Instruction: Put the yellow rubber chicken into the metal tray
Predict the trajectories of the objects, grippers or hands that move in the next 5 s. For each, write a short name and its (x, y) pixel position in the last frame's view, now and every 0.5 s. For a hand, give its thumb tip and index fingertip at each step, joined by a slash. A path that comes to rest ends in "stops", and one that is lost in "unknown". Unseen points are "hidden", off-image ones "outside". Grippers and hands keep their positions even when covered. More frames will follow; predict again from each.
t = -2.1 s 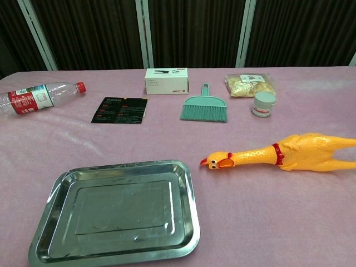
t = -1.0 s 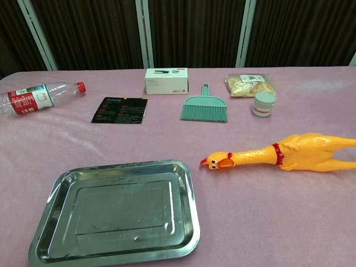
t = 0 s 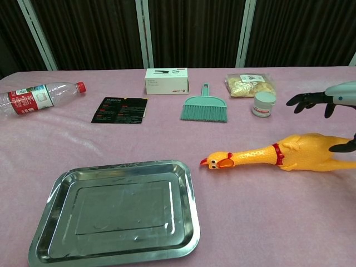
yellow rubber chicken: (296, 154) (296, 154) (296, 155) (293, 141) (282, 122) (250, 113) (212, 97) (185, 83) (190, 77) (195, 81) (196, 83)
left robot hand: outside outside outside outside outside (72, 92)/(88, 57) (141, 74)/(142, 55) (175, 89)/(171, 63) (179, 87)/(178, 57) (183, 85)/(184, 60) (185, 89)/(185, 61)
right robot hand: (330, 149)/(287, 104) (336, 164)/(295, 123) (330, 164)/(301, 136) (325, 150)/(302, 122) (317, 135)/(294, 103) (286, 126)/(264, 93) (244, 109)/(229, 77) (216, 95)/(206, 63) (219, 89)/(210, 57) (223, 92)/(213, 59) (224, 91)/(213, 59)

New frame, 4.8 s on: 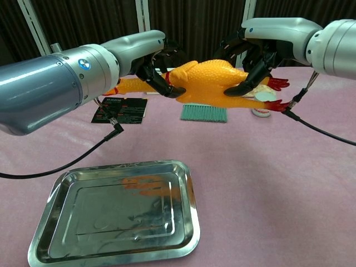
yellow rubber chicken: (197, 85) (195, 81) (194, 77) (196, 77) (195, 78) (195, 75) (198, 75) (196, 73) (194, 70) (200, 72) (205, 86)
left robot hand: (185, 91)/(186, 62) (186, 86)/(184, 59) (185, 82)/(185, 57) (184, 89)/(185, 58) (189, 87)/(187, 57) (189, 81)/(187, 53) (193, 85)/(189, 52) (195, 81)/(189, 51) (197, 76)/(187, 48) (187, 79)/(181, 36) (148, 72)/(147, 18)
right robot hand: (225, 92)/(213, 60) (222, 90)/(212, 57) (222, 87)/(212, 56) (226, 85)/(216, 55) (224, 87)/(213, 55) (223, 85)/(214, 52) (227, 84)/(218, 52) (224, 83)/(215, 51) (222, 81)/(214, 49) (230, 82)/(221, 50) (238, 95)/(227, 63)

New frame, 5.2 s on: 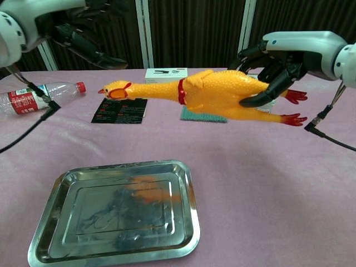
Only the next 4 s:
yellow rubber chicken: (206, 95) (184, 156) (156, 185) (127, 185) (109, 194) (112, 209) stops
left robot hand: (127, 65)/(127, 11) (54, 58)/(57, 4) (40, 74)/(44, 27) (41, 80)/(44, 35) (39, 79)/(42, 34) (36, 77)/(38, 31) (31, 70)/(32, 22) outside outside
right robot hand: (240, 103)/(228, 71) (224, 162)/(204, 129) (196, 192)/(176, 157) (167, 194)/(151, 158) (152, 205)/(133, 158) (161, 226)/(129, 152) (191, 174)/(162, 106) (290, 97)/(276, 65) outside

